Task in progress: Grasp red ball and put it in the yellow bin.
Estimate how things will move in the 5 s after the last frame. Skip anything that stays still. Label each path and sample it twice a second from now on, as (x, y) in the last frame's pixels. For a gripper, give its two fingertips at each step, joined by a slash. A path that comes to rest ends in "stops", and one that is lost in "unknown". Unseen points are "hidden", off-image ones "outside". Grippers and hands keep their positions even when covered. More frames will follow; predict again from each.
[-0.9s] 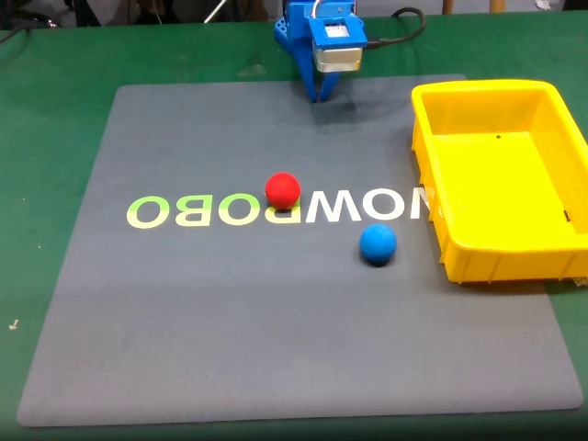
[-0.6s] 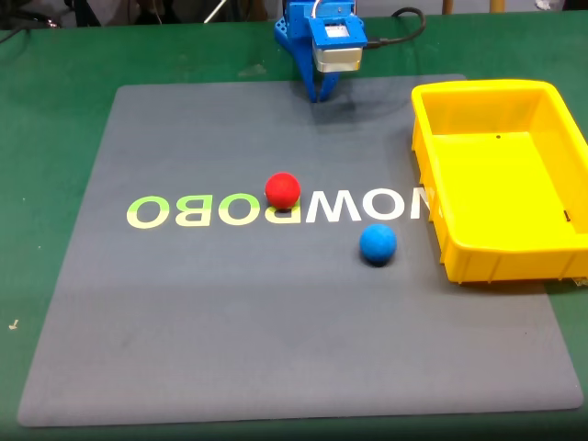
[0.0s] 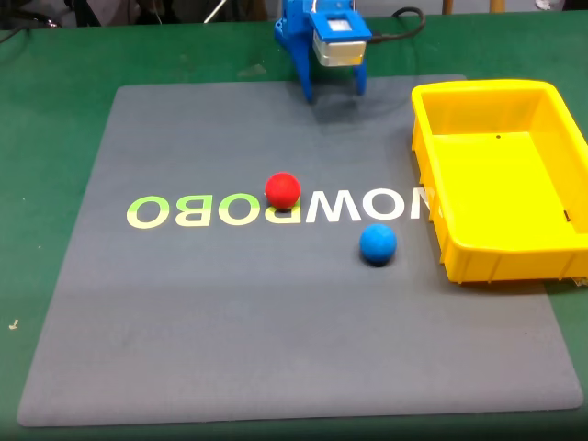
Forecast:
red ball: (283, 190) (283, 190) (283, 190) (283, 190) (273, 191) (265, 183) (349, 146) (489, 91) (547, 123) (541, 192) (532, 186)
blue robot gripper: (310, 101)/(361, 94) (265, 82)/(339, 86) (254, 131)/(334, 132) (250, 183)/(328, 180) (250, 208)/(298, 209) (250, 204)/(278, 207) (337, 168)/(365, 167) (485, 116)/(513, 108) (538, 99)/(579, 81) (530, 90)/(586, 61) (381, 35)/(397, 30)

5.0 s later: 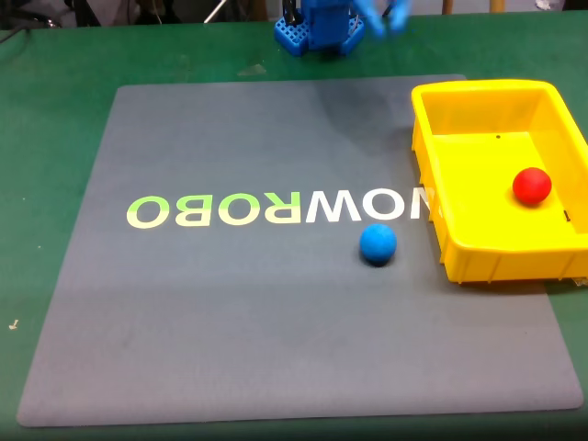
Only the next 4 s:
blue robot gripper: (381, 35)/(397, 30) (334, 104)/(341, 102) (323, 101)/(332, 100) stops

